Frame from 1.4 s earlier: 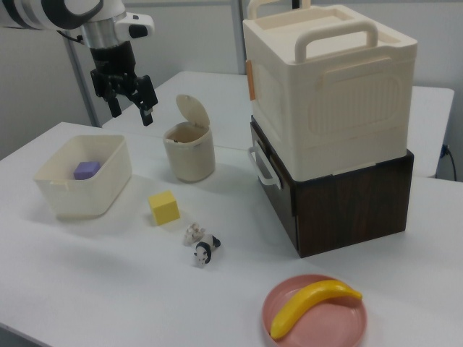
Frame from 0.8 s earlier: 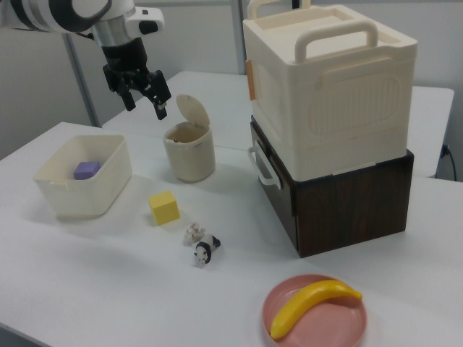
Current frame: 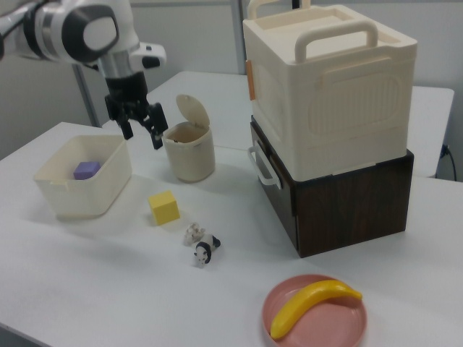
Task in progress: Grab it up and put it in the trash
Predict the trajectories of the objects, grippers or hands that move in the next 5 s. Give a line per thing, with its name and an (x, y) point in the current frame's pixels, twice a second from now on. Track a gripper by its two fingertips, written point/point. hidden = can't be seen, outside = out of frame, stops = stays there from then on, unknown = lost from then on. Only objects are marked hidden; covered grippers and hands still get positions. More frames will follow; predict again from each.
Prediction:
crumpled white paper: (194, 233) (194, 233) (194, 233) (194, 233) (194, 233) (193, 233) (192, 232) (190, 230) (193, 209) (193, 184) (189, 155)
black two-finger gripper: (129, 137)/(158, 147) (139, 172)/(175, 168) (150, 198)/(190, 186) (164, 213)/(201, 198) (178, 227)/(212, 211) (182, 233)/(211, 220) (184, 237)/(205, 227) (185, 240)/(200, 234) (190, 219)/(201, 213) (190, 193)/(199, 189) (185, 163)/(193, 160)

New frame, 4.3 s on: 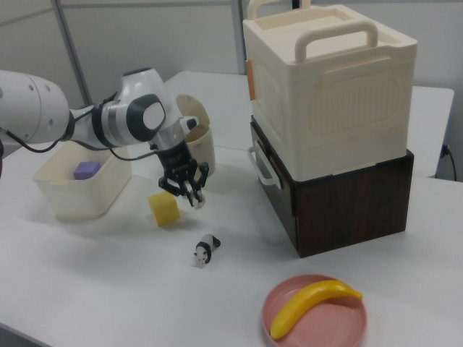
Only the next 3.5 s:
crumpled white paper: (195, 196) (191, 167) (187, 138) (184, 118) (186, 123) hidden hidden hidden
black two-finger gripper: (192, 206)/(201, 201) (187, 175)/(196, 172) (182, 145)/(190, 143) (179, 123)/(186, 122) (180, 129)/(189, 127) (169, 133)/(181, 130) (149, 136)/(167, 133) (130, 138)/(154, 136)

